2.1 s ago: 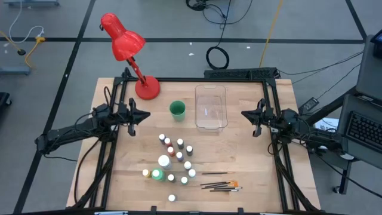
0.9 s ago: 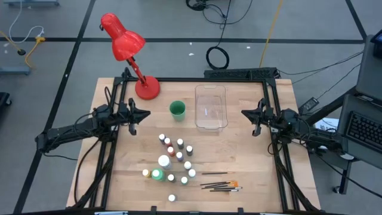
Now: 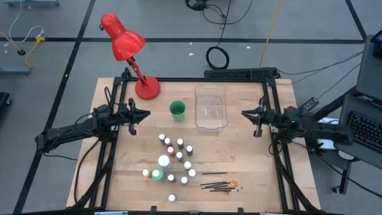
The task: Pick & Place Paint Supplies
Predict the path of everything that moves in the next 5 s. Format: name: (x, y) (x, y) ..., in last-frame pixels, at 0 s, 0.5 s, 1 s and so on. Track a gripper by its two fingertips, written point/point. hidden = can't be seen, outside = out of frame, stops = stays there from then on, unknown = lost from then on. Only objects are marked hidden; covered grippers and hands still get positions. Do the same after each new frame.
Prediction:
short black paintbrush: (228, 188) (228, 188) (228, 188) (228, 188) (228, 188) (228, 188) (227, 187) (220, 180) (211, 172) (204, 164) (209, 159)
long black paintbrush: (216, 183) (216, 183) (216, 183) (216, 183) (216, 183) (216, 183) (216, 183) (216, 180) (216, 177) stops
thick black paintbrush: (220, 185) (220, 185) (220, 185) (220, 185) (220, 185) (220, 185) (220, 185) (219, 182) (219, 178) stops
robot's right gripper: (243, 111)/(243, 110) (243, 139)/(244, 136) (243, 182)/(243, 179) (241, 189)/(241, 184) (242, 189)/(243, 184) (240, 190)/(240, 185) (240, 187)/(240, 186) (245, 184)/(245, 184) (225, 165)/(225, 165) (208, 151)/(208, 151) (211, 150)/(211, 150)

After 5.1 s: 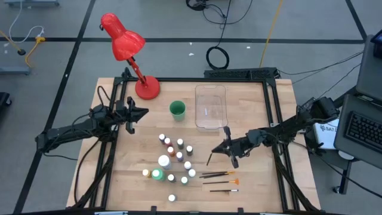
short black paintbrush: (209, 158) (209, 152) (207, 146) (208, 149) (207, 150) (207, 150) (206, 149) (192, 125) (178, 103) (177, 104) (180, 108)
robot's left gripper: (149, 110)/(149, 111) (152, 119)/(152, 120) (185, 138)/(184, 139) (203, 150)/(203, 152) (208, 148)/(203, 160) (210, 154)/(207, 159) (209, 149)/(209, 150) (188, 113)/(188, 113) (180, 99)/(180, 99) (179, 100)/(179, 100) (181, 102)/(181, 102)
robot's right gripper: (211, 150)/(211, 150) (210, 143)/(210, 143) (209, 141)/(209, 141) (210, 144)/(210, 144) stops

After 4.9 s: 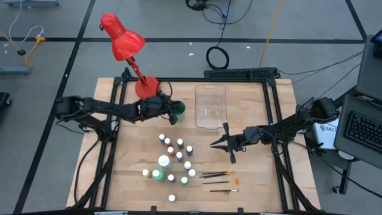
orange fan paintbrush: (221, 182) (221, 182) (221, 182) (221, 182) (221, 182) (221, 182) (221, 182) (219, 180) (220, 179) (213, 167) (198, 152)
robot's left gripper: (181, 102)/(181, 102) (183, 104)/(184, 106) (172, 108)/(173, 114) (152, 111)/(152, 112) (154, 116)/(154, 116) (154, 118)/(154, 119) (154, 118)/(154, 119) (154, 118)/(154, 119) (154, 118)/(154, 119) (155, 118)/(155, 119) (164, 127)/(164, 129)
robot's right gripper: (210, 146)/(210, 144) (210, 146)/(210, 144) (210, 146)/(210, 144) (210, 146)/(210, 144) (218, 155)/(217, 154) (239, 182)/(238, 176) (238, 185)/(236, 179) (236, 184)/(235, 179) (239, 179)/(239, 179) (230, 163)/(230, 163) (207, 154)/(207, 154)

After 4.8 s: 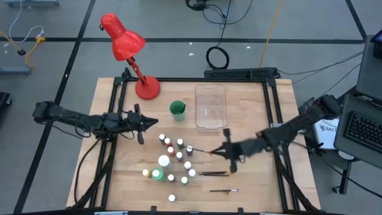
orange fan paintbrush: (200, 150) (195, 153) (194, 153) (193, 152) (193, 152) (184, 131) (175, 111) (175, 110) hidden hidden hidden
robot's left gripper: (159, 121)/(159, 122) (172, 125)/(172, 133) (187, 145)/(182, 158) (192, 154)/(188, 163) (191, 155)/(191, 155) (185, 131)/(185, 131) (175, 109)/(175, 109) (180, 105)/(180, 105) (182, 107)/(182, 107) (184, 106)/(185, 109) (180, 108)/(181, 111)
robot's right gripper: (210, 153)/(210, 153) (204, 150)/(204, 150) (204, 149)/(204, 149) (204, 148)/(204, 148) (204, 149)/(204, 149) stops

